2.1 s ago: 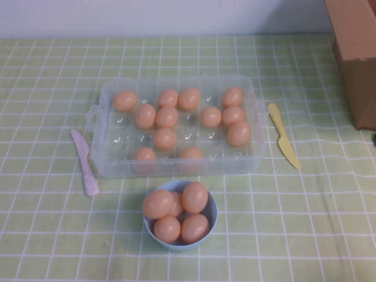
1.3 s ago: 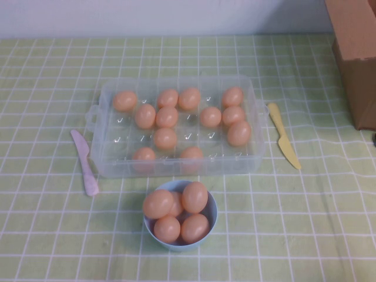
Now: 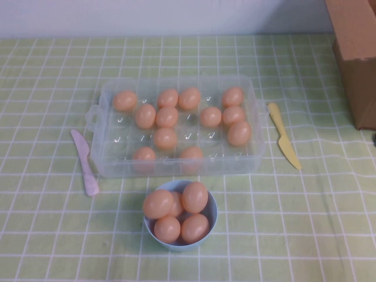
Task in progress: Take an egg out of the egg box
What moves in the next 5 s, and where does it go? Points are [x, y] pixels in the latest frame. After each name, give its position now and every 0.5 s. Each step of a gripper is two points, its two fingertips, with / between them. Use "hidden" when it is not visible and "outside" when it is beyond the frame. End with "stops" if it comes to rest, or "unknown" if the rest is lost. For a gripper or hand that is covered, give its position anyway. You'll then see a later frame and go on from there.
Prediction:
robot's right gripper: outside outside [344, 211]/[344, 211] [248, 157]/[248, 157] [207, 129]/[207, 129] [219, 119]/[221, 96] [209, 126]/[207, 96] [209, 128]/[209, 99] [210, 132]/[209, 104] [209, 132]/[210, 106] [209, 126]/[209, 108]

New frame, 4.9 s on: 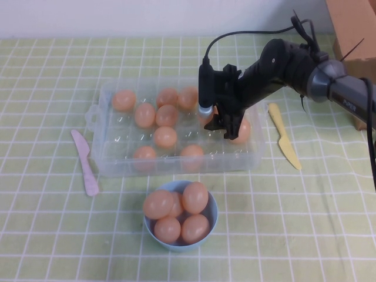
brown egg: [208, 115] [206, 102] [195, 110] [197, 190] [185, 209] [184, 212] [183, 214] stops
robot's right gripper: [209, 127]/[209, 107] [207, 113]/[209, 95] [187, 122]/[200, 107] [192, 198]/[211, 185] [184, 224]/[203, 210] [180, 219]/[198, 205] [176, 217]/[197, 202] [181, 213]/[205, 195] [265, 234]/[268, 231] outside [345, 249]/[345, 249]

